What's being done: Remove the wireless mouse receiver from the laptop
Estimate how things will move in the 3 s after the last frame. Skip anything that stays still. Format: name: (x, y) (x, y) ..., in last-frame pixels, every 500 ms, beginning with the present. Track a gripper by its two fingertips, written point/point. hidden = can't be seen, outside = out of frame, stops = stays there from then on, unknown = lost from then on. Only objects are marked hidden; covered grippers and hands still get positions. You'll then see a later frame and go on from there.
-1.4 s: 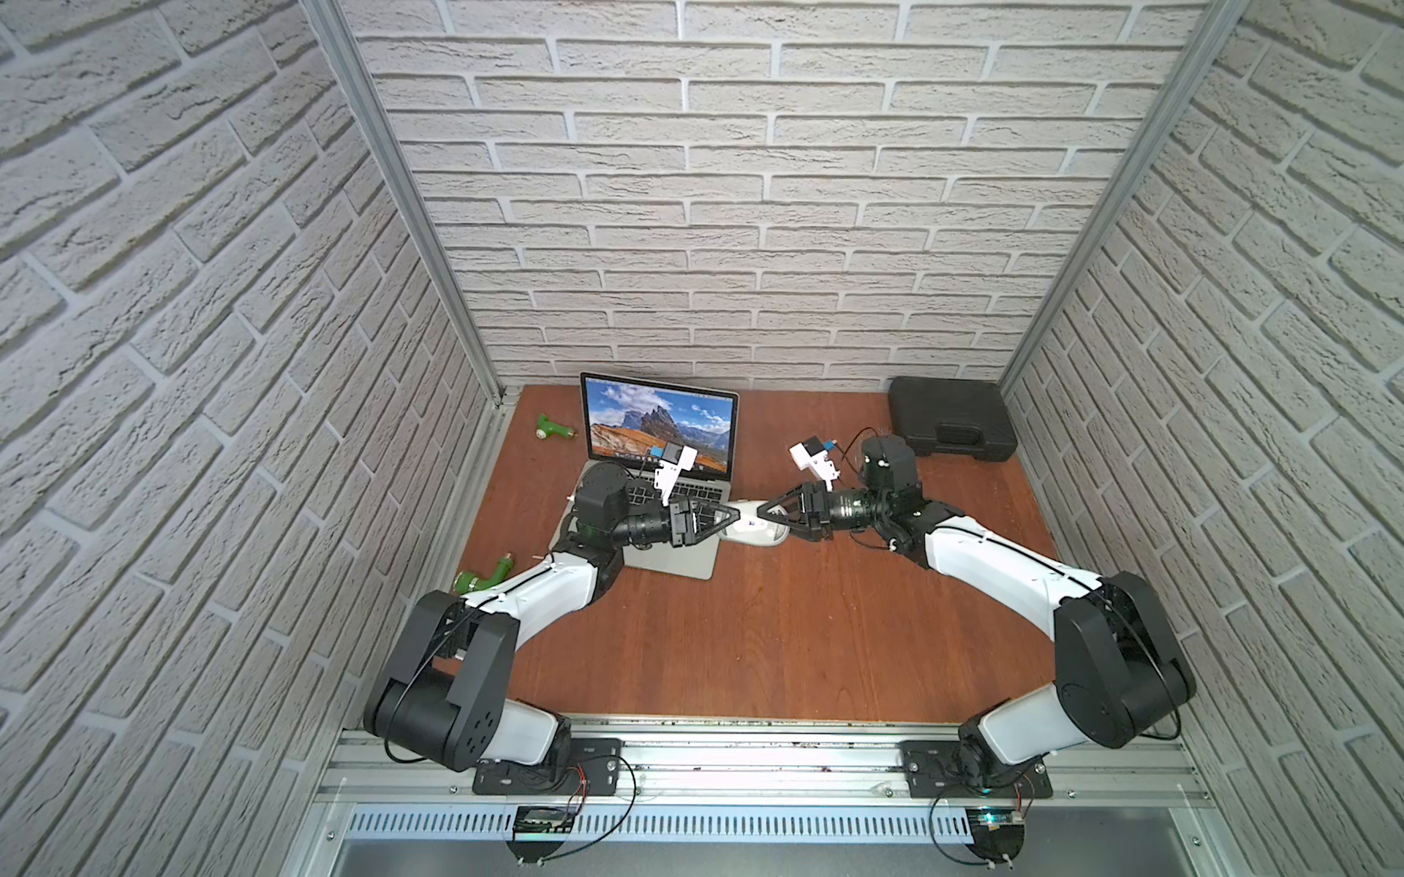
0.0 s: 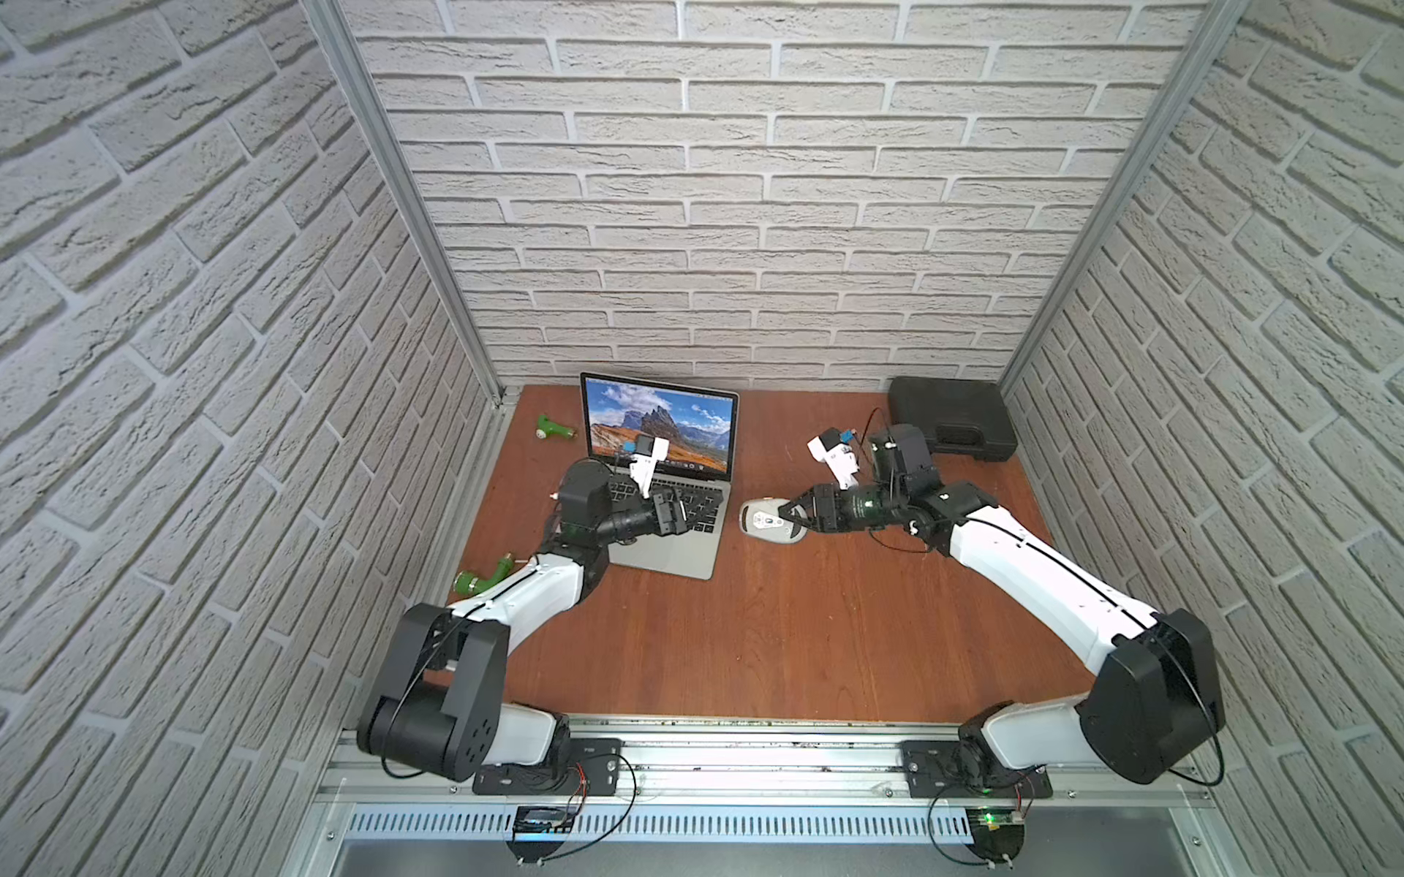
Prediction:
robot's left gripper: (702, 495)/(720, 497) (606, 525)/(647, 521) (577, 550)/(625, 545) (575, 553)/(624, 547) (566, 556)/(616, 547) (553, 551)/(607, 540) (509, 545)/(565, 537)
robot's right gripper: (779, 515)/(790, 515) (764, 518)/(775, 501) (757, 538)/(759, 522) (760, 551)/(763, 536) (755, 564)/(760, 536) (732, 596)/(750, 547) (879, 488)/(934, 480)

